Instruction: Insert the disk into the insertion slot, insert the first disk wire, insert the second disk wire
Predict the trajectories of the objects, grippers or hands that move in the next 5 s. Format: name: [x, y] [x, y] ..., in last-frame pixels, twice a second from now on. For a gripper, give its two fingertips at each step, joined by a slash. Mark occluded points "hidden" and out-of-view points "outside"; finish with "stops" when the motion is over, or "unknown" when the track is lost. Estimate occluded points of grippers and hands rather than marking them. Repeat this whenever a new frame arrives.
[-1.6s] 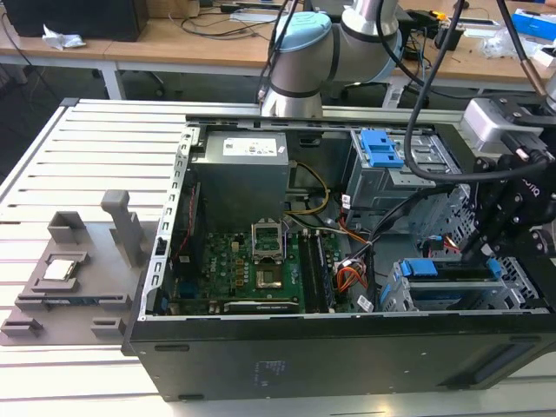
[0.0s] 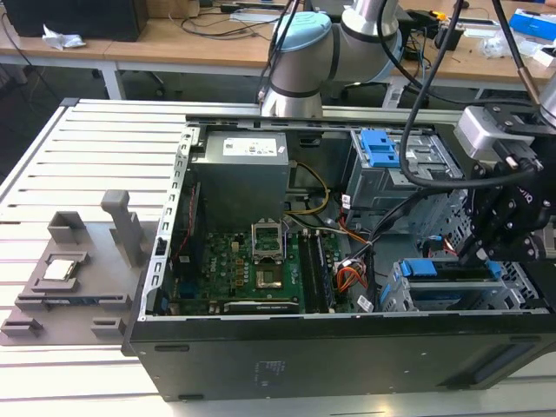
gripper: [471, 255]/[473, 260] [470, 256]/[473, 261] [476, 244]/[482, 254] [490, 230]/[490, 231] [490, 230]/[490, 230] [490, 230]/[490, 230] [489, 228]/[492, 233] [477, 228]/[483, 238] [438, 229]/[442, 239] [434, 231]/[439, 240] [432, 233]/[437, 242]

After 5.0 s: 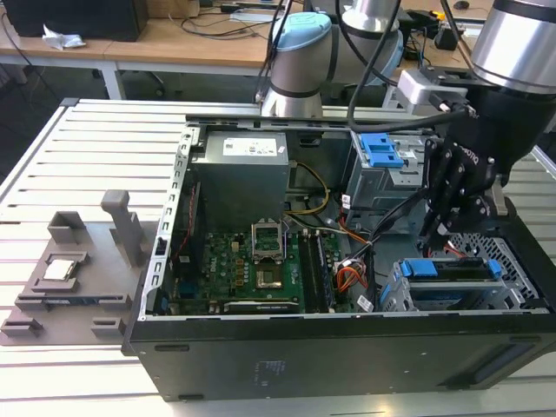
blue data cable with black plug: [431, 244] [431, 244] [431, 244] [431, 244] [431, 246] [432, 249] [434, 250] [437, 250] [440, 249] stops
gripper: [432, 233]/[437, 242] [432, 240]/[438, 248] [433, 241]/[437, 248] [434, 243]/[436, 246] [437, 248]/[438, 251] [438, 251]/[440, 254] [442, 252]/[443, 256] [446, 252]/[448, 255] [450, 252]/[452, 255] stops

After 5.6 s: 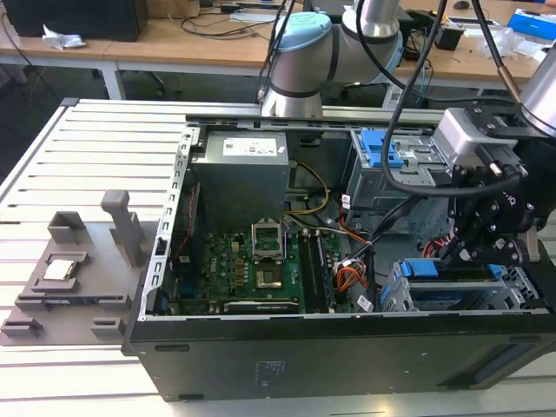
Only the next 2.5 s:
gripper: [455, 256]/[457, 259] [454, 259]/[456, 262] [457, 250]/[462, 259] [468, 242]/[468, 242] [473, 235]/[473, 236] [473, 235]/[473, 236]

